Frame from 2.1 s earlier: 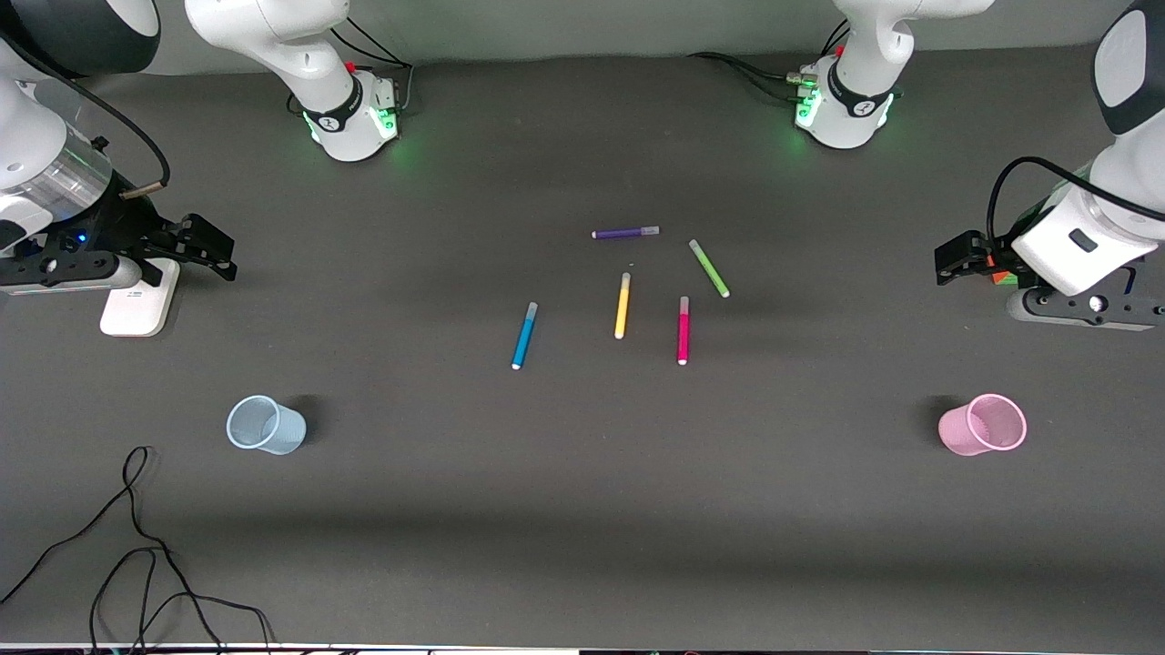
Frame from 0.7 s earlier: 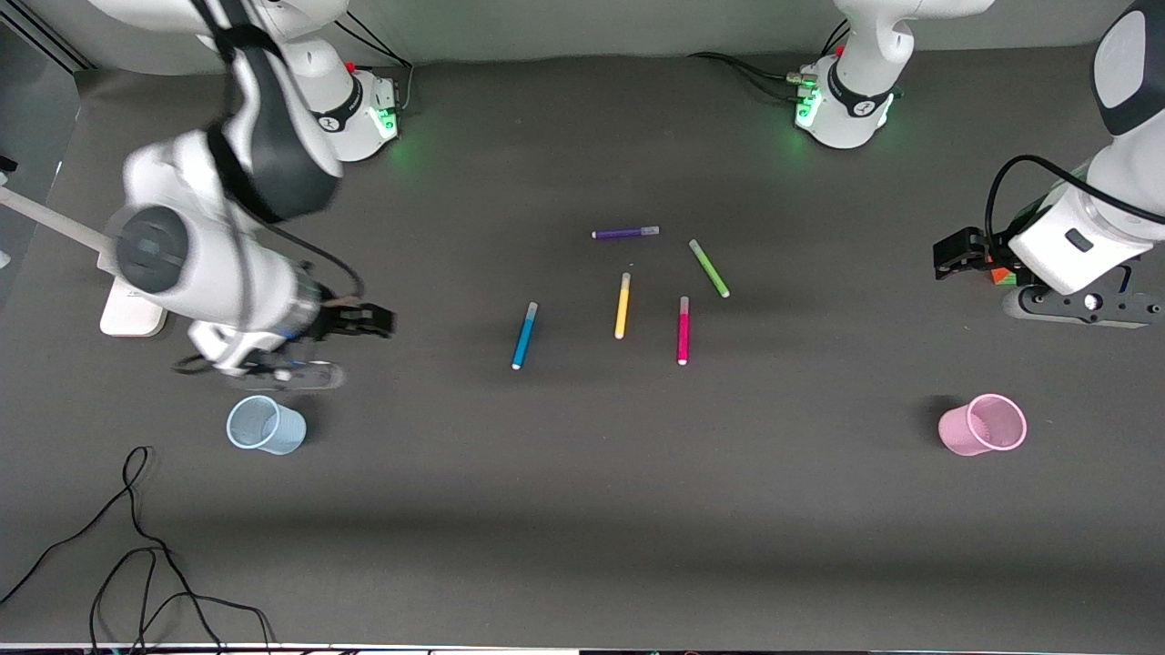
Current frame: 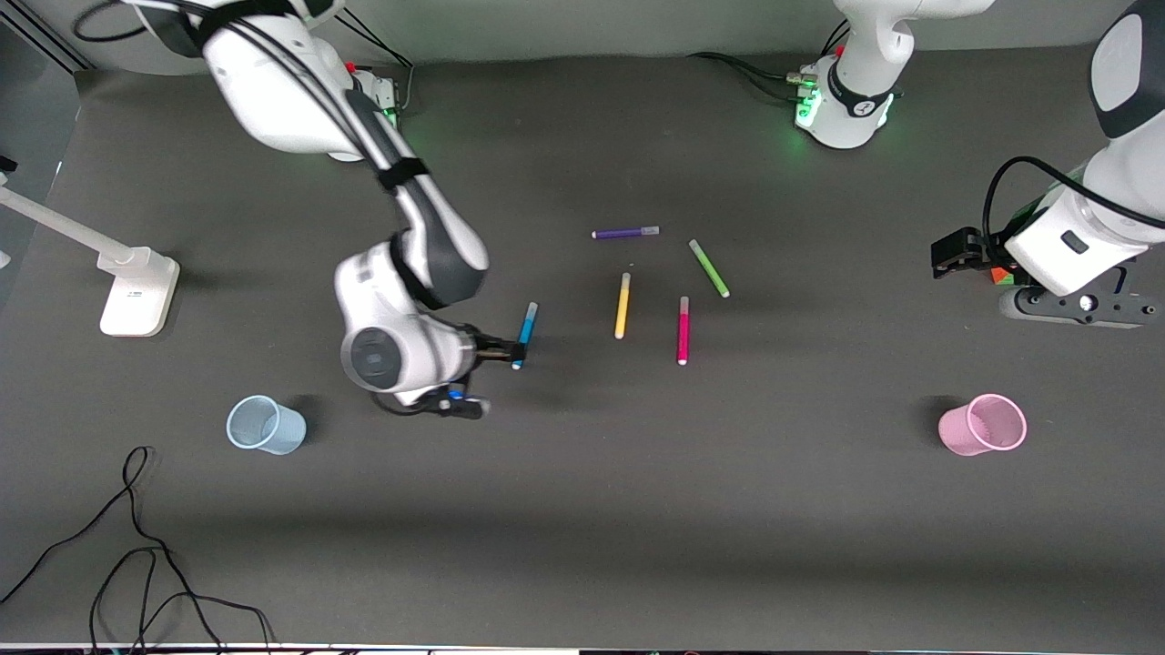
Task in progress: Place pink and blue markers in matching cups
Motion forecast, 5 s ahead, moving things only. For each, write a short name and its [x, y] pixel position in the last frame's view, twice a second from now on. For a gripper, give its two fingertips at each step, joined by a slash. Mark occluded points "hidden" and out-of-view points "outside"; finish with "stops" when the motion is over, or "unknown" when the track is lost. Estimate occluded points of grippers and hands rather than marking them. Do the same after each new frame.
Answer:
blue marker: [524, 337] [524, 337] [524, 337] [524, 337] [523, 337] [498, 343] [402, 366] [269, 402] [216, 427] [233, 429] [247, 429]
pink marker: [683, 331] [683, 331] [683, 331] [683, 331] [683, 331] hidden [688, 329] hidden hidden hidden [990, 395]
robot's left gripper: [939, 271]/[1013, 277] [907, 267]/[979, 273] [826, 270]/[892, 271] [747, 291]/[804, 293] [699, 320]/[743, 322] [661, 335]/[702, 335] [659, 327]/[699, 326] [667, 333]/[692, 332] [676, 335]/[685, 334] [757, 344]/[767, 344] [947, 379]/[958, 383]
robot's right gripper: [466, 340]/[514, 347] [488, 344]/[533, 353] [490, 345]/[530, 354] [506, 341]/[534, 348] [514, 345]/[524, 347] [506, 349]/[514, 351] [390, 377]/[400, 378] [245, 411]/[257, 410] [201, 445]/[213, 443] [218, 440]/[230, 438] [232, 442]/[243, 440]

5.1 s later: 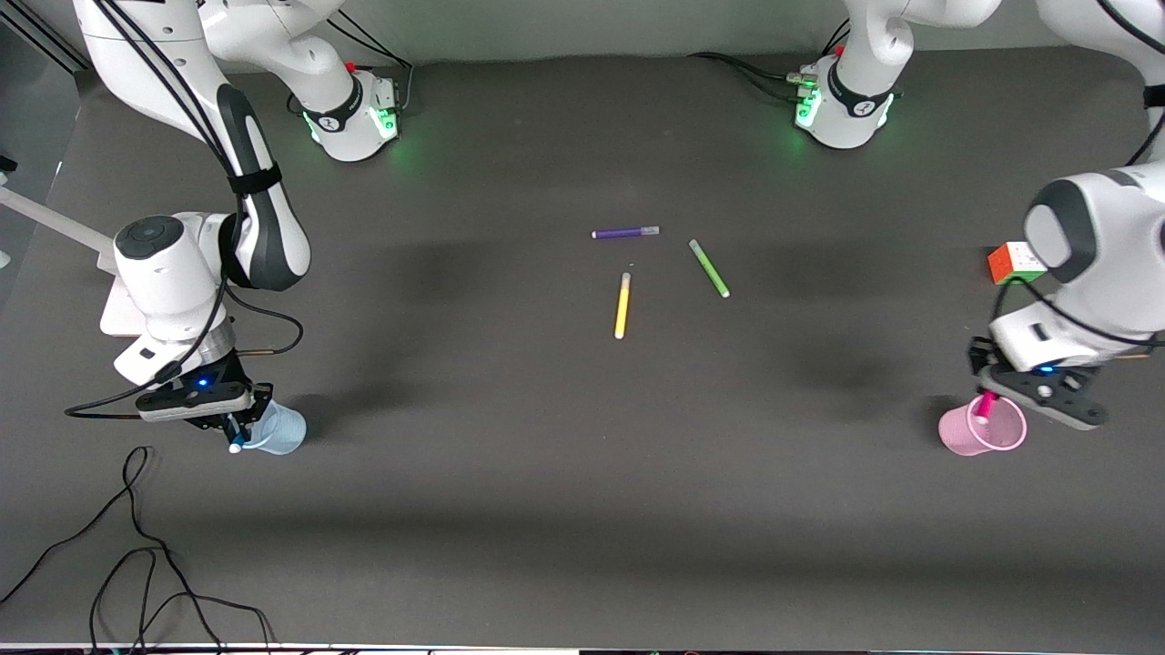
pink marker: [990, 395] [996, 408] [1002, 421] [999, 425] [995, 426] [978, 428] stops
robot's left gripper: [980, 388]/[991, 393] [976, 406]/[985, 413] [993, 422]/[1002, 430] [981, 427]/[989, 436] [978, 427]/[986, 435] [969, 412]/[1005, 452] [993, 415]/[1040, 467] [1018, 356]/[1080, 401] [927, 299]/[998, 317] [919, 257]/[995, 267] [922, 252]/[998, 261]
robot's right gripper: [235, 440]/[246, 438] [238, 436]/[249, 434] [230, 436]/[257, 432] [210, 434]/[271, 425] [209, 435]/[270, 426] [196, 431]/[260, 418] [173, 409]/[242, 394] [171, 329]/[238, 316] [140, 273]/[206, 263] stops

